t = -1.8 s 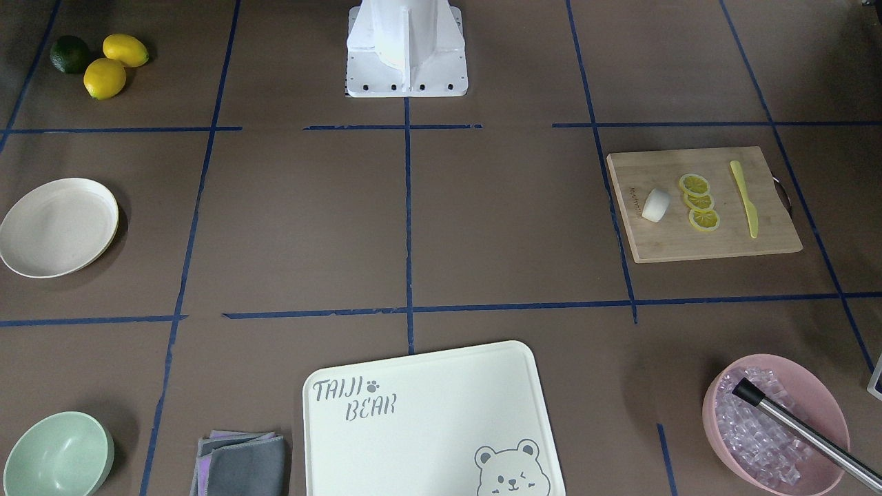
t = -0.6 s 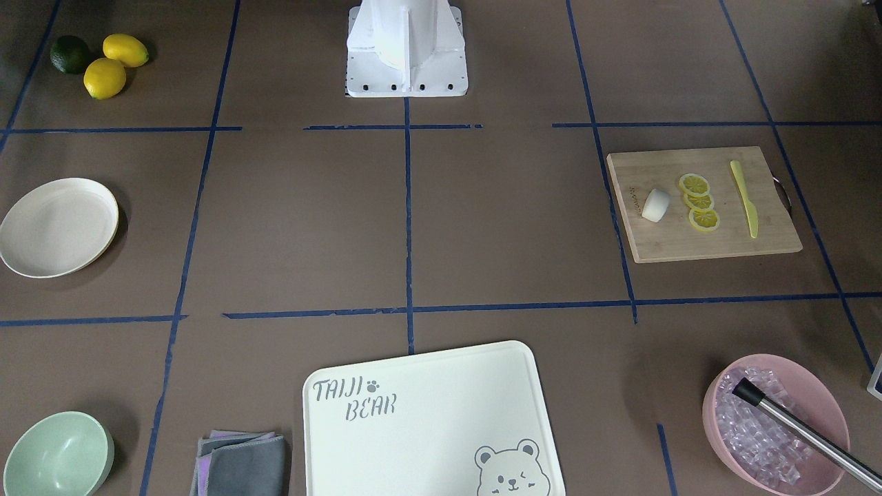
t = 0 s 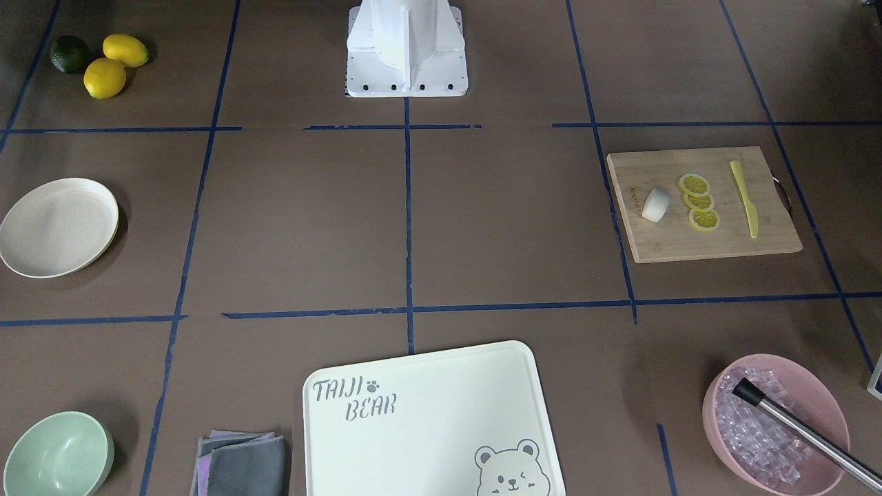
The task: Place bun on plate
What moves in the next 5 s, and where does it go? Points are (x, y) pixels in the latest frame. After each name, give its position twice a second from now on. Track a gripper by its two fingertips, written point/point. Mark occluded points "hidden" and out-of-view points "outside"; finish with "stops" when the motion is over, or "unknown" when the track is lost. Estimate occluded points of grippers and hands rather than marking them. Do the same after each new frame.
round white plate: (58, 227) (58, 227) (58, 227) (58, 227) (58, 227) (59, 227) (84, 227) (116, 228) (212, 229) (309, 231) (398, 233)
robot's left gripper: outside outside outside outside outside outside outside outside outside/(879, 161) stops
robot's right gripper: outside outside outside (15, 235)/outside (27, 232)/outside (34, 232)/(4, 235) (28, 232)/(26, 232) (95, 232)/(93, 232) (255, 235)/(253, 236) (343, 227)/(341, 228) (349, 228)/(347, 228)

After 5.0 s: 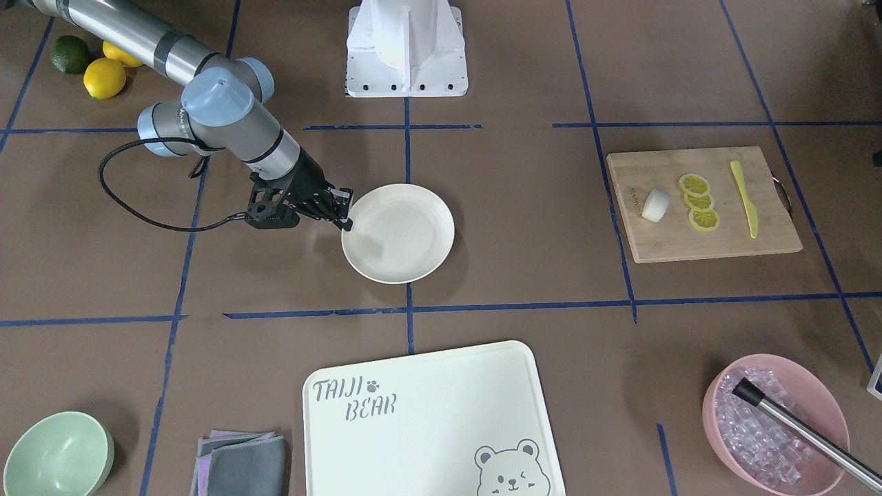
small white bun: (656, 205) (656, 205) (656, 205) (656, 205) (656, 205) (656, 205) (656, 205) (656, 205) (641, 206) (614, 206) (587, 207)
robot's left gripper: outside/(879, 161) outside/(879, 160) outside/(871, 163) (836, 193)/(786, 181) (731, 211)/(684, 196) (691, 211)/(646, 194) (678, 208)/(636, 190) (673, 211)/(632, 194) (668, 211)/(637, 198) (656, 208)/(642, 202) (604, 208)/(593, 204)
robot's right gripper: (350, 228)/(348, 228) (360, 229)/(341, 229) (348, 212)/(306, 211) (229, 193)/(185, 193) (106, 184)/(59, 189) (65, 177)/(16, 184) stops

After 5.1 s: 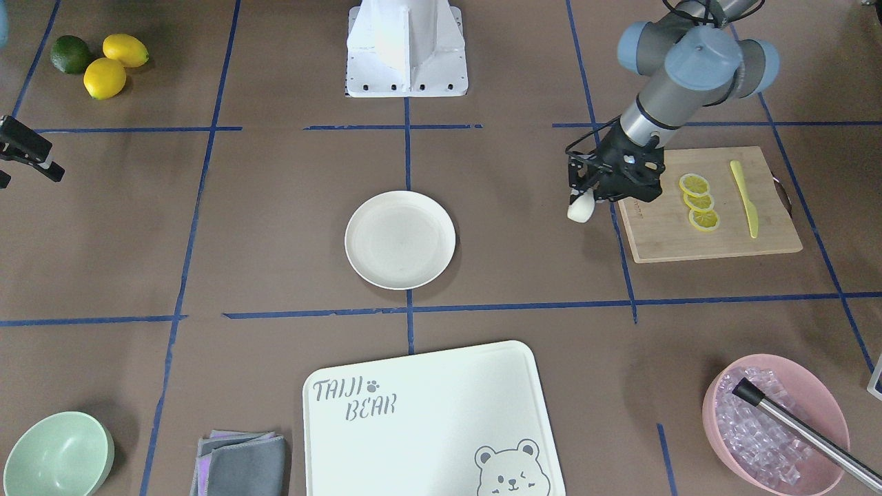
small white bun: (582, 207) (474, 189) (436, 212) (405, 239) stops
robot's left gripper: (584, 207)/(573, 202) (479, 187)/(467, 184) (419, 212)/(406, 210) (411, 238)/(399, 236) (409, 236)/(396, 235) (413, 235)/(394, 234) (436, 230)/(389, 226) (531, 209)/(482, 198) (696, 199)/(646, 181) (879, 209)/(827, 187) outside
robot's right gripper: (59, 177)/(10, 183) (59, 177)/(10, 183) (59, 177)/(10, 183) (59, 176)/(10, 183) (60, 176)/(10, 183) (59, 177)/(10, 183) (59, 177)/(10, 184) (38, 178)/outside outside outside outside

